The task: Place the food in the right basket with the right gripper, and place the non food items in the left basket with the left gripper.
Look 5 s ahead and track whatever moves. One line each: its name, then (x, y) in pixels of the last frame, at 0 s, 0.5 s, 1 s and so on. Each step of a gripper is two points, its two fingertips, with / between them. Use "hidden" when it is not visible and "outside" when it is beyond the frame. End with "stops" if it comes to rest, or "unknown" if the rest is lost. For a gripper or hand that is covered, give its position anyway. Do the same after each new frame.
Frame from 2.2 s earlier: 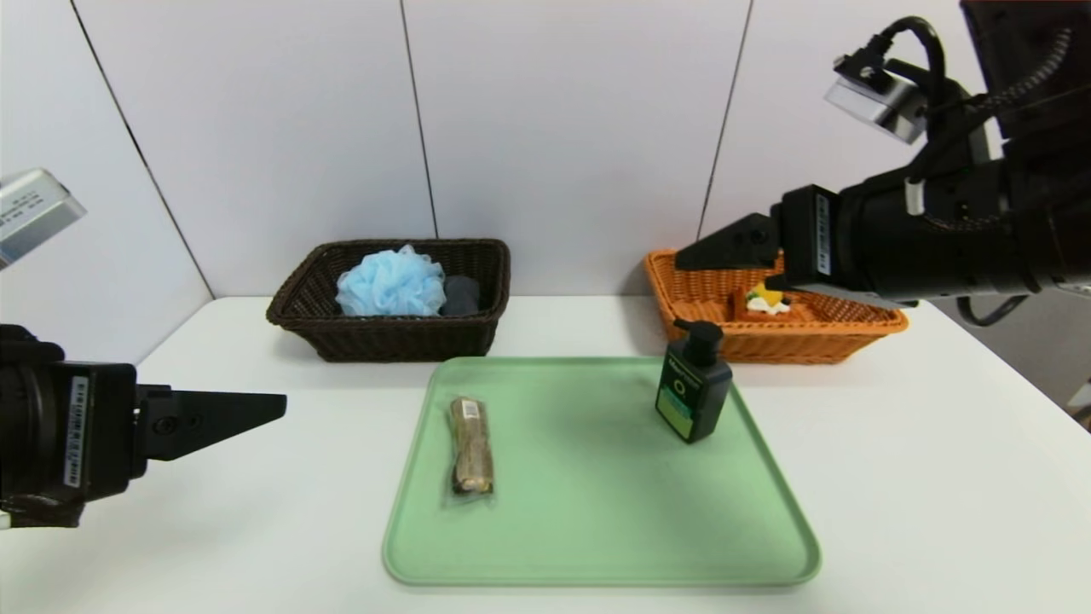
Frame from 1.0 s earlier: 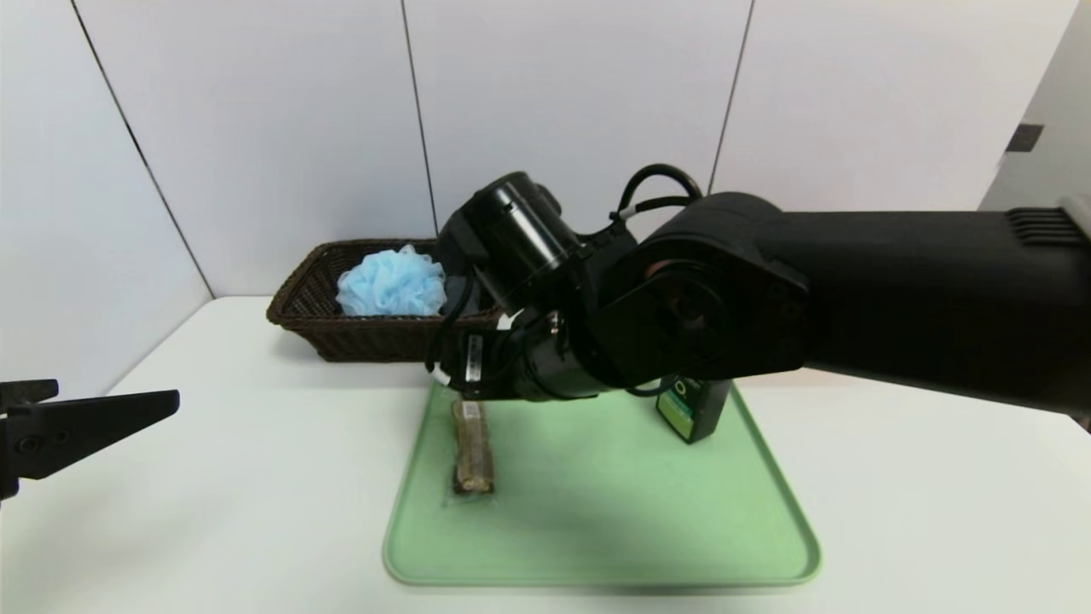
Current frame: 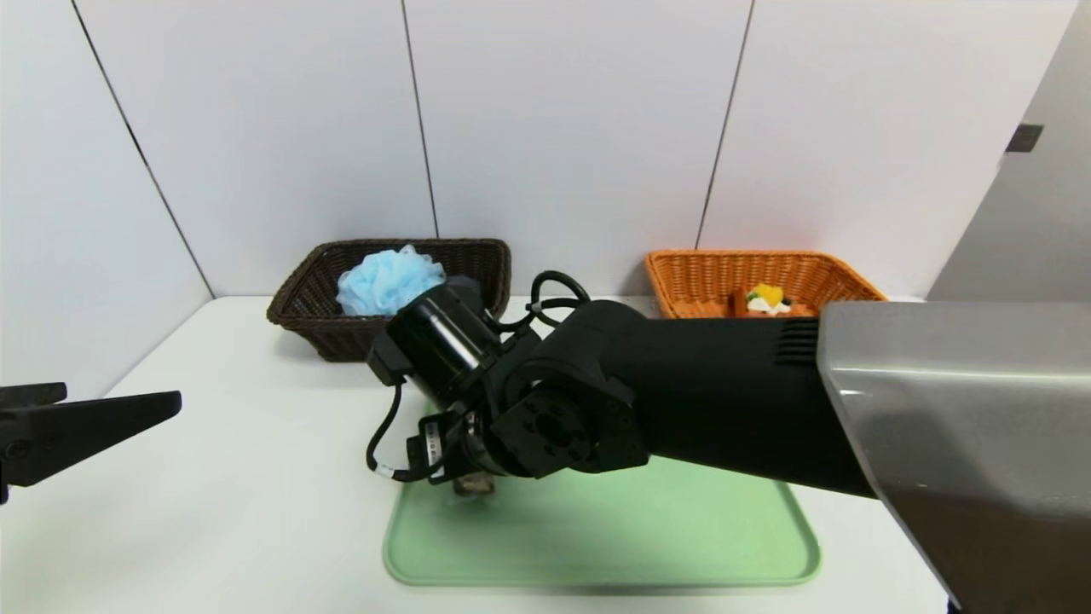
wrapped brown sausage: (471, 445) (471, 445) (471, 445) (474, 444) (483, 426) (502, 362) (577, 239) (688, 163) (747, 217) (734, 264) (721, 285)
robot's left gripper: (44, 394)/(161, 397) (60, 403)/(171, 409) (57, 404)/(167, 411) (55, 407)/(164, 414) (50, 410)/(160, 418) (65, 424)/(172, 435) (71, 445)/(178, 459) (73, 451)/(180, 465) (74, 451)/(181, 466) (79, 454)/(183, 470) (81, 456)/(185, 473)
robot's right gripper: (431, 453)/(522, 422) (433, 450)/(518, 418) (438, 454)/(521, 423) (462, 443)/(505, 428) (481, 434)/(488, 432) (478, 370)/(486, 368) (568, 203)/(576, 204) (702, 146)/(709, 149) (744, 216)/(749, 221) (734, 259)/(738, 264) (726, 275)/(730, 280)

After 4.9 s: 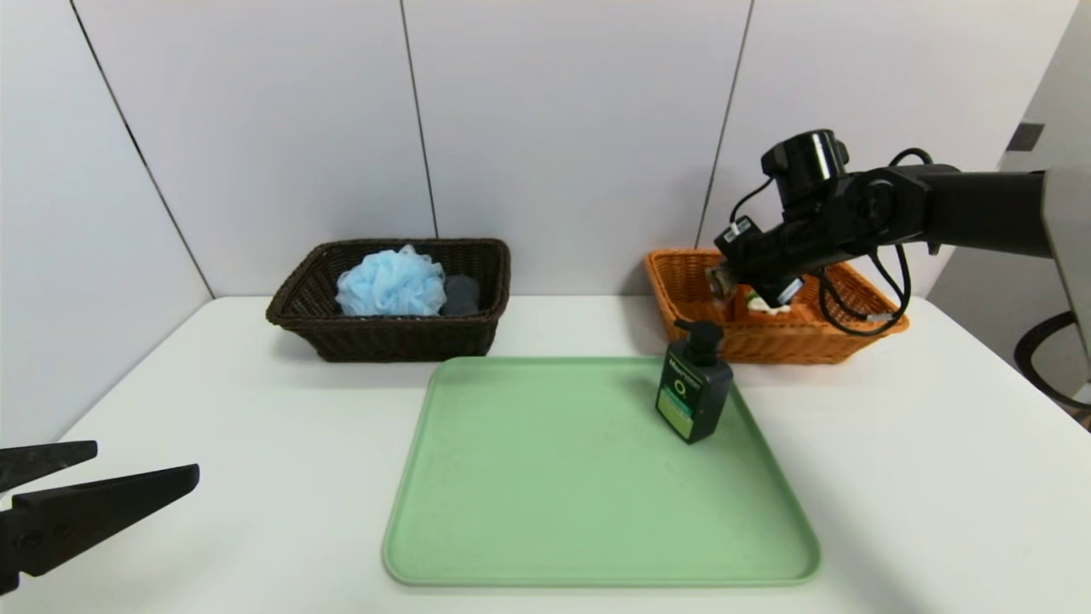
wrapped brown sausage: (723, 283) (710, 301) stops
robot's left gripper: (80, 456)/(184, 473) (81, 459)/(185, 476) (77, 459)/(182, 476) (79, 460)/(183, 478) (79, 460)/(183, 477) (80, 456)/(183, 473) (80, 454)/(183, 470) (78, 455)/(180, 472) (69, 433)/(180, 443) (77, 442)/(187, 452) (75, 445)/(185, 455)
robot's right gripper: (725, 274)/(730, 279) (715, 268)/(741, 296) (704, 228)/(744, 273) (688, 200)/(764, 231) (729, 199)/(828, 201) (706, 138)/(799, 152) (694, 134)/(784, 146) (722, 264)/(811, 252) (735, 349)/(820, 326) (720, 405)/(796, 372) (688, 398)/(761, 366)

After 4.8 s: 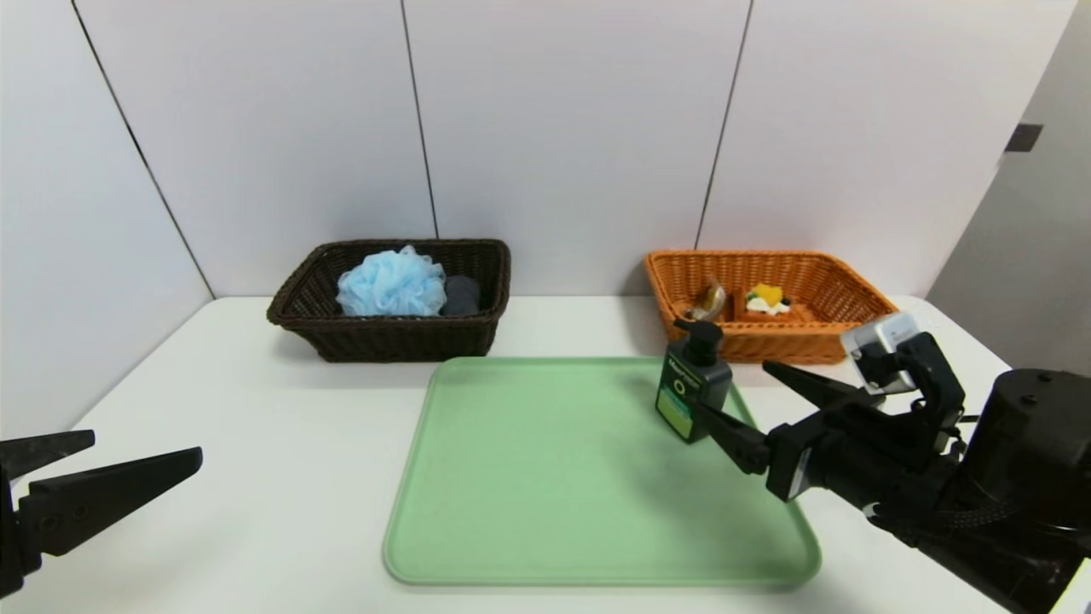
black pump bottle with green label: (694, 384) (694, 384) (694, 384) (694, 384) (694, 384) (691, 382) (652, 328) (596, 261) (537, 192) (491, 222) (464, 234)
robot's left gripper: (76, 445)/(186, 455) (75, 443)/(185, 454) (69, 442)/(179, 453) (64, 443)/(174, 454) (67, 445)/(176, 456) (68, 444)/(178, 456) (58, 457)/(168, 472) (51, 459)/(162, 480) (64, 460)/(175, 480) (87, 463)/(199, 482) (92, 464)/(205, 482)
robot's right gripper: (697, 404)/(770, 370) (687, 401)/(759, 372) (675, 401)/(745, 375) (654, 390)/(721, 366) (658, 380)/(696, 367) (664, 378)/(686, 370) (623, 320)/(646, 311) (555, 206)/(582, 199) (503, 161)/(529, 156) (463, 222)/(488, 214) (440, 232)/(465, 225)

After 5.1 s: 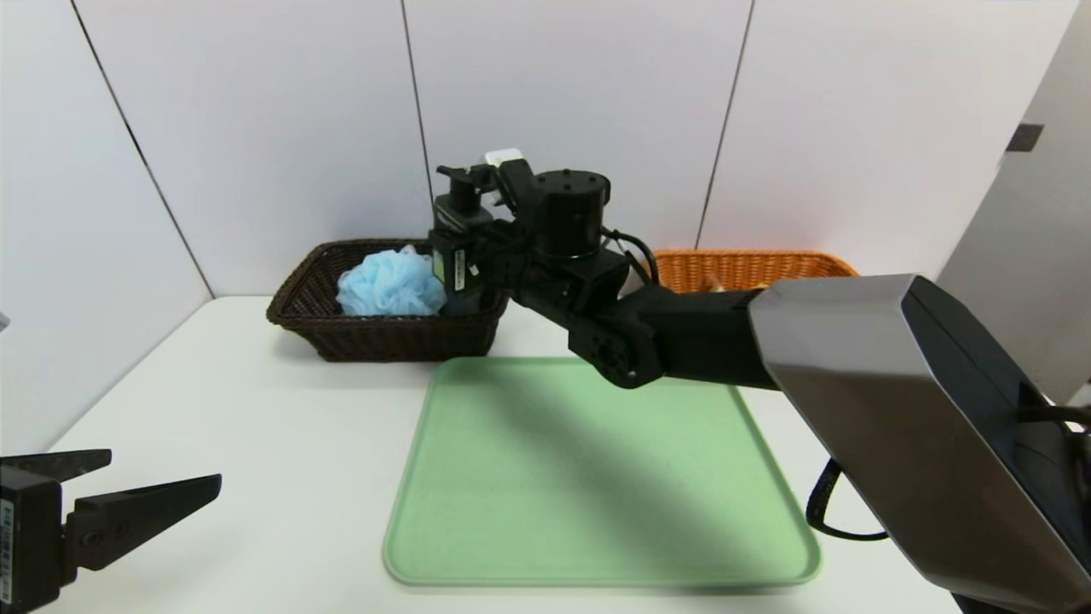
black pump bottle with green label: (460, 235) (471, 251) (472, 258) (470, 267) (469, 276) stops
robot's left gripper: (92, 463)/(205, 481) (90, 463)/(204, 481) (93, 462)/(206, 482) (99, 463)/(212, 484) (99, 463)/(212, 484) (98, 459)/(211, 479) (90, 405)/(205, 418) (50, 330)/(169, 332) outside/(105, 370) outside outside
robot's right gripper: (440, 232)/(465, 225) (449, 247)/(472, 240) (450, 252)/(473, 245) (450, 255)/(473, 248) (434, 257)/(482, 241) (429, 219)/(492, 202) (493, 148)/(567, 143) (631, 256)/(707, 241) (807, 329)/(909, 310) (988, 368)/outside outside

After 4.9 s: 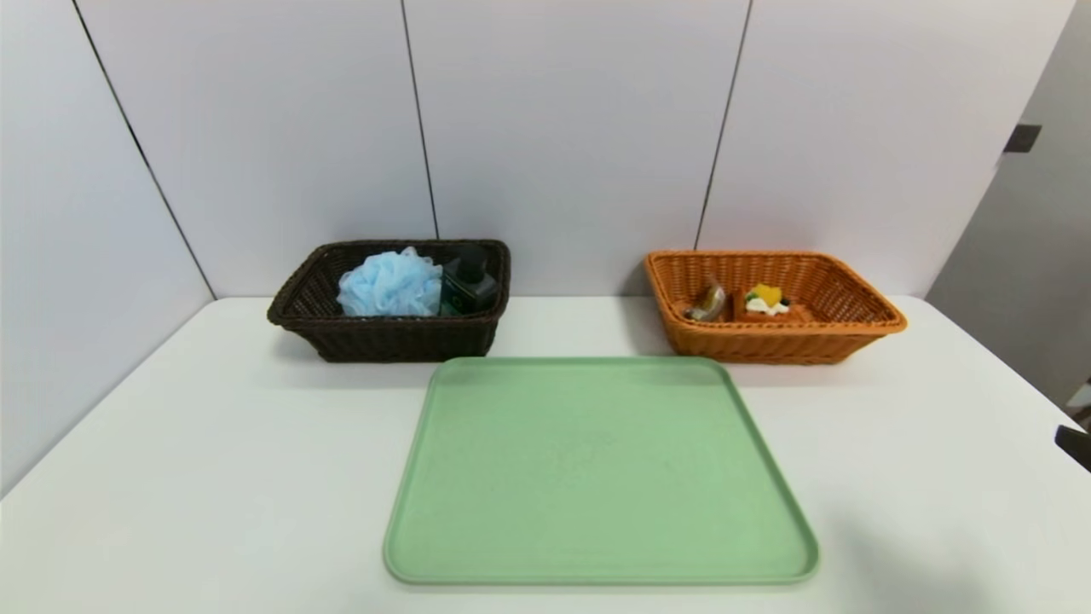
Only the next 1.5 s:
robot's right gripper: (1086, 448)/outside outside stops

